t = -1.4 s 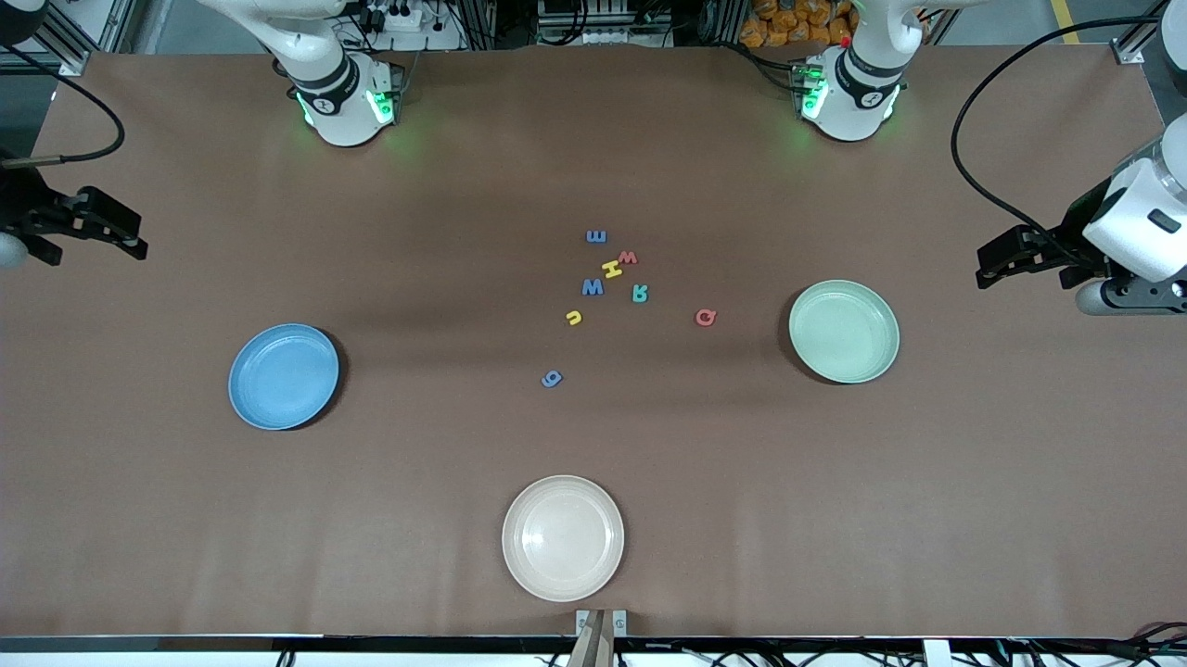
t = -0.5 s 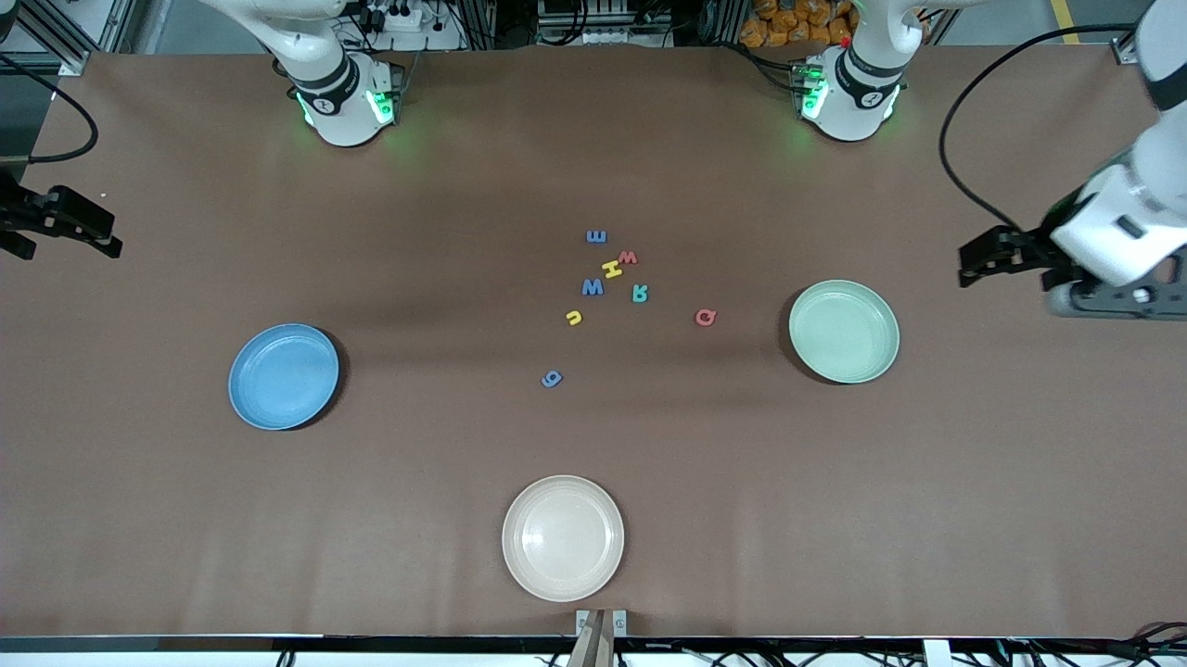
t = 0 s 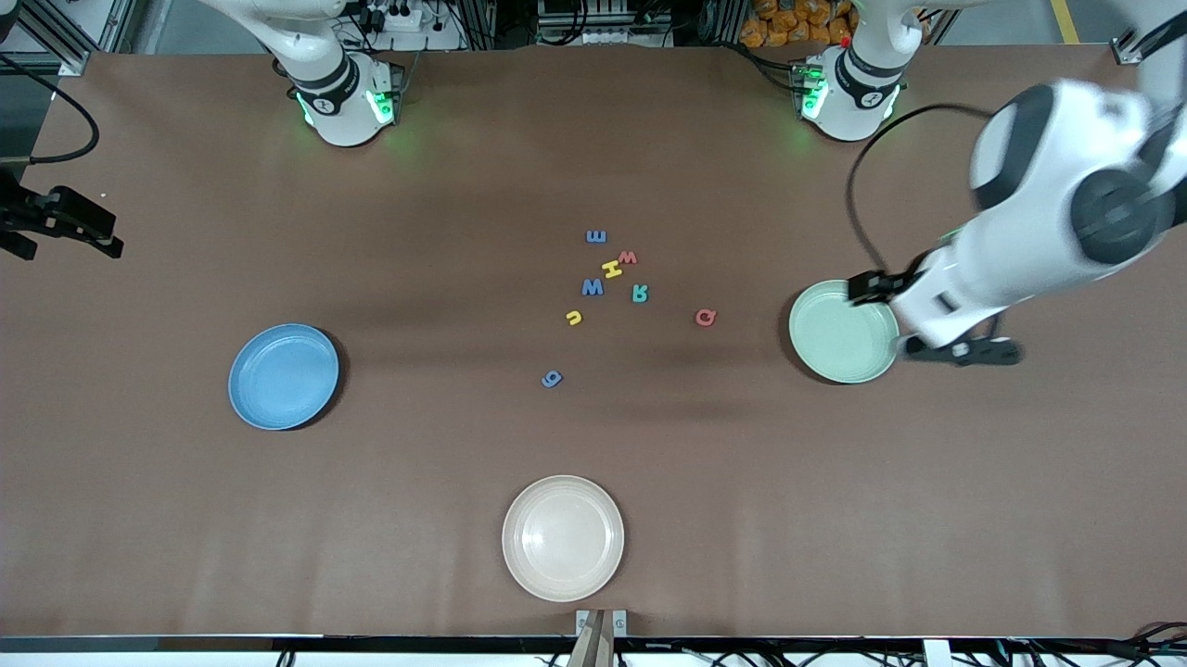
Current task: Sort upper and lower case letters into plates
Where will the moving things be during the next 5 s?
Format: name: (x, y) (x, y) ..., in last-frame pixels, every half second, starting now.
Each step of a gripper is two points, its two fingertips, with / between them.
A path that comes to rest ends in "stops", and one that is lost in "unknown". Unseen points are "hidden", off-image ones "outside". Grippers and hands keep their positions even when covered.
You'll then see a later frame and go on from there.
robot's left gripper: (852, 302)/(917, 305) (751, 323)/(808, 329) (680, 328)/(733, 324) (643, 325)/(690, 316) (625, 310)/(670, 297) (623, 306)/(667, 293) (627, 303)/(670, 290) (629, 299)/(668, 287) (632, 296)/(661, 287) stops
robot's right gripper: (39, 252)/(118, 251) (36, 251)/(115, 251) (37, 251)/(115, 250) (37, 251)/(115, 251) (37, 255)/(113, 256) (34, 258)/(110, 260) (47, 277)/(120, 279) (83, 295)/(153, 293) (184, 316)/(246, 315) (322, 342)/(374, 357) (384, 365)/(430, 384)

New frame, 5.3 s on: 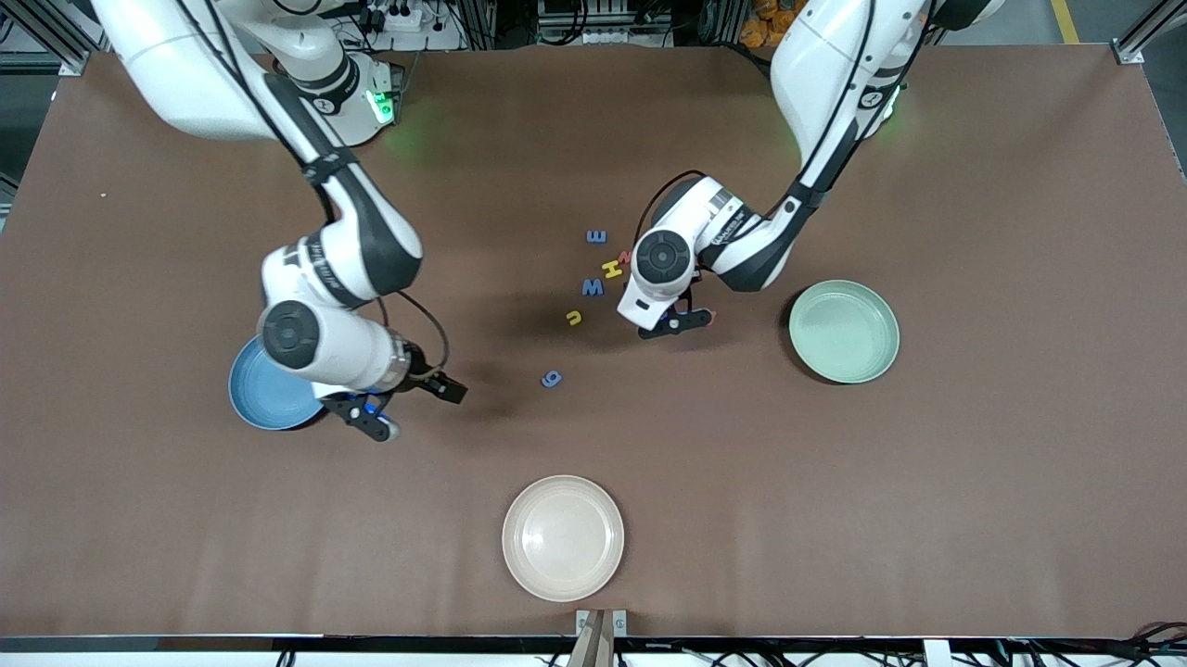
robot's left gripper: (653, 290)/(668, 286) (731, 286)/(747, 285) (843, 307)/(860, 310) (831, 312)/(864, 318) (821, 318)/(870, 327) (819, 321)/(868, 330) (818, 320)/(867, 330) (814, 321)/(863, 330) (809, 321)/(858, 328) (806, 321)/(856, 328) (761, 314)/(810, 315)
robot's right gripper: (417, 364)/(458, 390) (466, 365)/(503, 394) (497, 364)/(531, 395) (507, 366)/(540, 398) (517, 364)/(551, 395) (526, 358)/(557, 388) (541, 360)/(567, 388) (542, 362)/(566, 387) (547, 373)/(556, 383) (479, 383)/(489, 393) (366, 366)/(380, 374)

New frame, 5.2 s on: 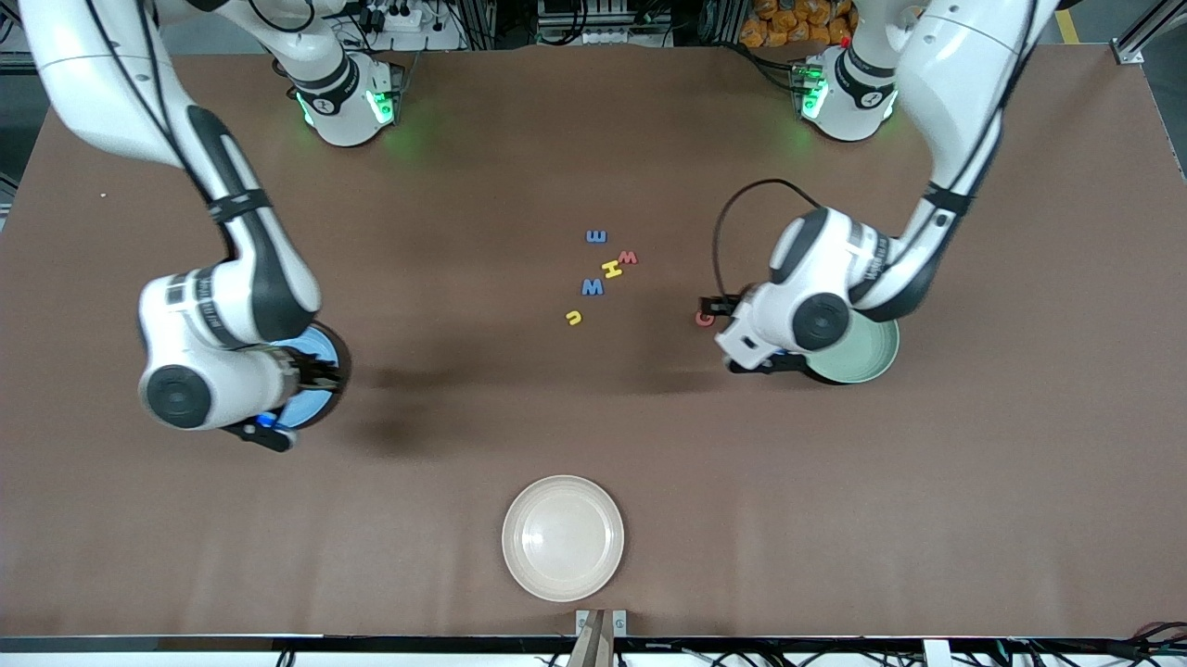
robot's left gripper: (711, 303)/(760, 301) (611, 273)/(659, 272) (581, 278)/(628, 283) (568, 282)/(615, 288) (570, 278)/(615, 281) (568, 284)/(613, 286) (573, 288)/(610, 289) (580, 291)/(601, 291) (593, 297)/(613, 297) (646, 309)/(668, 310) (774, 335)/(797, 341)
robot's right gripper: (314, 359)/(328, 364) (262, 361)/(276, 364) (245, 359)/(287, 368) (233, 362)/(285, 370) (206, 363)/(265, 370) (221, 348)/(287, 349) (229, 326)/(299, 323) (262, 314)/(332, 307) (313, 302)/(381, 295) (405, 310)/(465, 300) (515, 314)/(566, 295)

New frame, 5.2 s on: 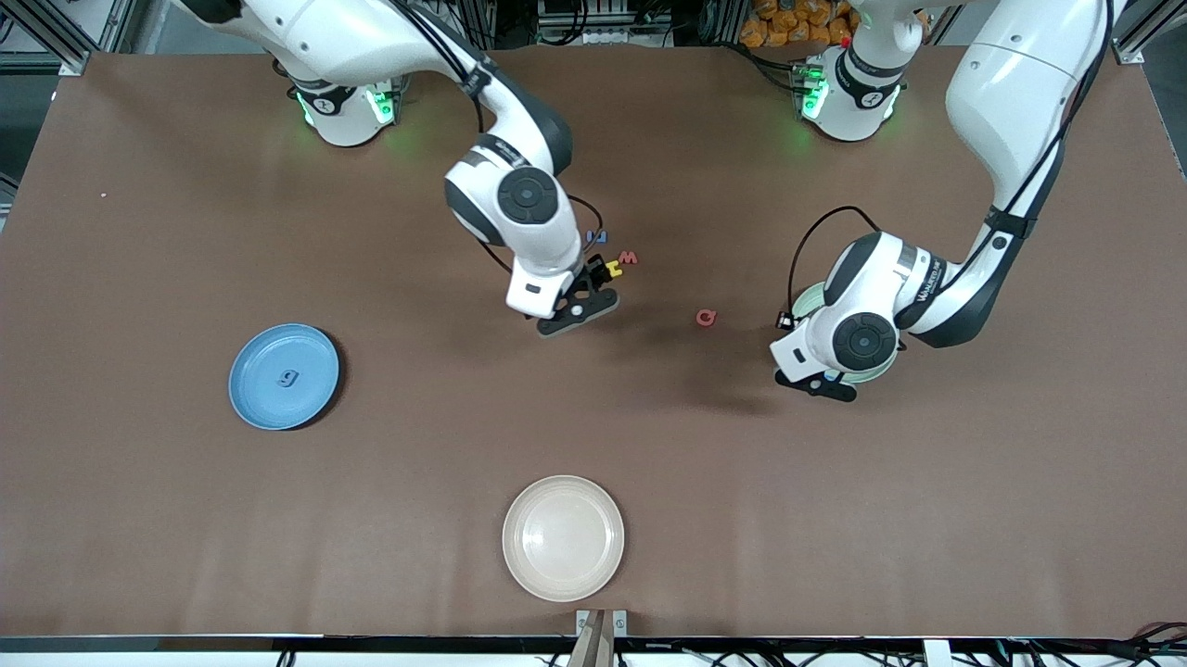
robot's left gripper: (797, 326)/(819, 332) (801, 313)/(823, 317) (784, 314)/(832, 322) (779, 316)/(826, 324) (774, 317)/(821, 324) (774, 318)/(821, 325) (774, 320)/(821, 327) (762, 322)/(810, 330) (734, 316)/(782, 321) (650, 301)/(697, 299) (603, 277)/(649, 264)
robot's right gripper: (544, 314)/(591, 293) (554, 315)/(592, 295) (558, 322)/(590, 304) (560, 322)/(590, 306) (566, 321)/(585, 312) (542, 344)/(555, 339) (415, 338)/(430, 333) (306, 335)/(320, 329) (292, 339)/(305, 332) (271, 348)/(301, 332) (259, 351)/(306, 324)

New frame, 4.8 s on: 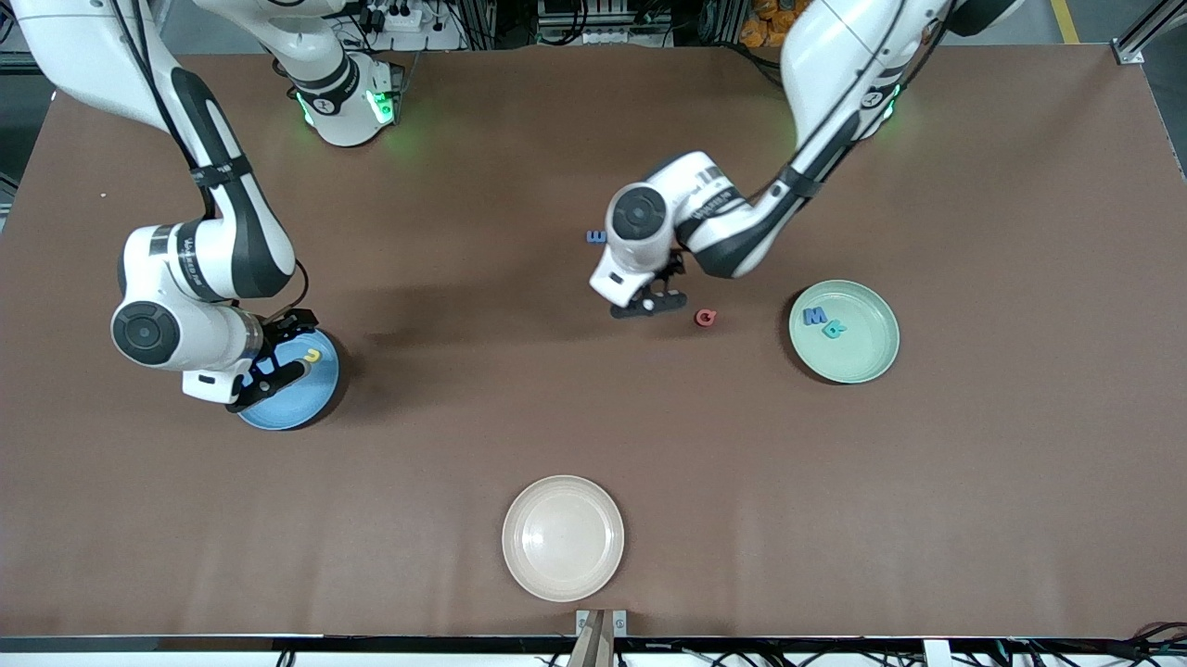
robot's left gripper: (617, 285)/(664, 277) (604, 281)/(648, 264) (585, 264)/(628, 245) (574, 250)/(619, 242) (588, 259)/(629, 278) (602, 265)/(626, 300) (605, 268)/(621, 306) (605, 261)/(621, 299) (606, 259)/(622, 297) stops
robot's right gripper: (263, 353)/(307, 328) (241, 333)/(293, 304) (204, 312)/(264, 283) (152, 296)/(223, 270) (128, 291)/(202, 266) (132, 289)/(205, 264) stops

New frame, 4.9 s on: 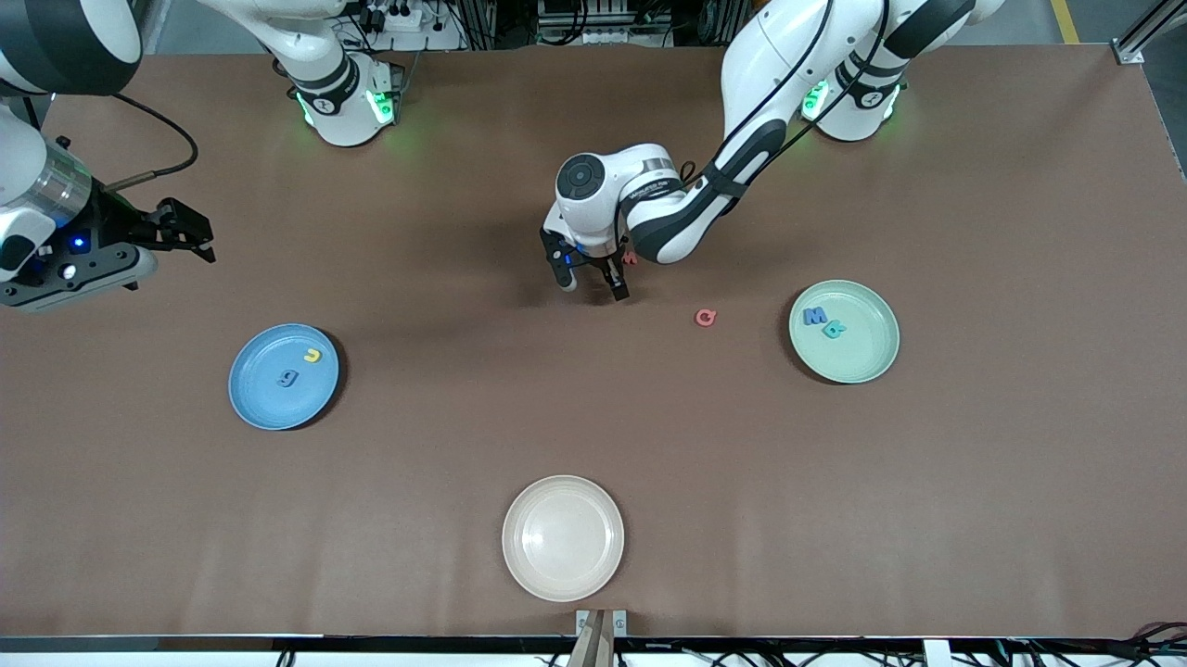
yellow letter H: hidden hidden hidden hidden (647, 287) (716, 311) hidden hidden (848, 304) stops
robot's left gripper: (604, 259)/(617, 291) (605, 263)/(615, 288) (607, 268)/(614, 284) (609, 270)/(616, 285) (636, 282)/(644, 298) (719, 310)/(726, 329) (856, 330)/(866, 349) (868, 315)/(880, 331) (858, 311)/(874, 328) (844, 310)/(878, 344) (852, 324)/(899, 353)
robot's right gripper: (138, 282)/(209, 257) (99, 282)/(173, 261) (90, 277)/(166, 266) (107, 276)/(182, 265) (137, 266)/(209, 260) (204, 253)/(274, 247) (314, 239)/(381, 222) (443, 248)/(493, 213) (518, 247)/(543, 201) (572, 238)/(576, 200) (588, 245)/(593, 210)

